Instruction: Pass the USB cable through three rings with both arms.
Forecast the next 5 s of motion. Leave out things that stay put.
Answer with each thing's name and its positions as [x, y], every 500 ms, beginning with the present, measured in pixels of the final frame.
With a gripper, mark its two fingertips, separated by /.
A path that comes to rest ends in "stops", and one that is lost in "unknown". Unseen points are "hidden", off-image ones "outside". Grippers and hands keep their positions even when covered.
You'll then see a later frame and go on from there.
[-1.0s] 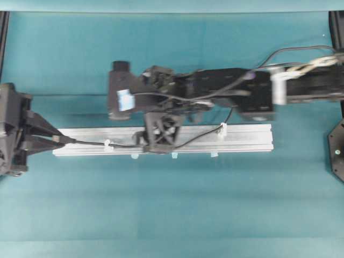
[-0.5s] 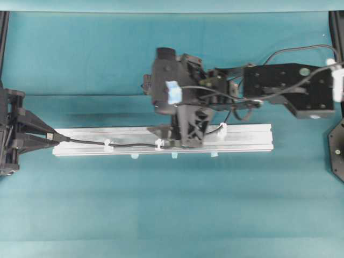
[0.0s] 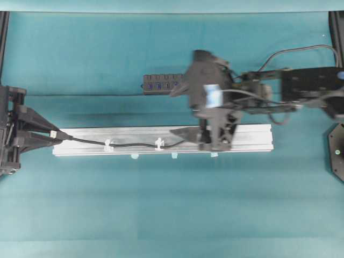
robot's left gripper: [66, 133]/[65, 141] [69, 136]/[69, 137] [69, 136]/[69, 136] [69, 131]/[69, 131] [69, 130]/[69, 130] [70, 115]/[70, 134] [75, 116]/[75, 138] [74, 115]/[75, 138] [74, 115]/[75, 137] [69, 110]/[69, 133] [67, 110]/[68, 133]
robot's right gripper: [172, 131]/[172, 94] [205, 116]/[205, 89] [209, 118]/[209, 91] [209, 116]/[209, 90] [208, 117]/[208, 92] [206, 117]/[207, 91] [205, 115]/[206, 90] [206, 115]/[207, 89] [201, 113]/[202, 88] [199, 113]/[201, 88] [199, 117]/[200, 91]

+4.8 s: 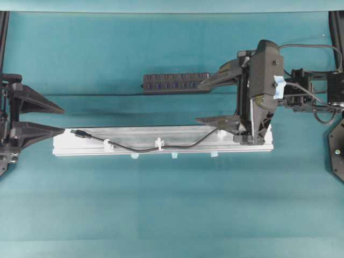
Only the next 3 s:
robot's right gripper: [199, 115]/[200, 90] [197, 119]/[197, 93] [195, 119]/[195, 94] [195, 119]/[195, 94] [196, 121]/[197, 96] stops

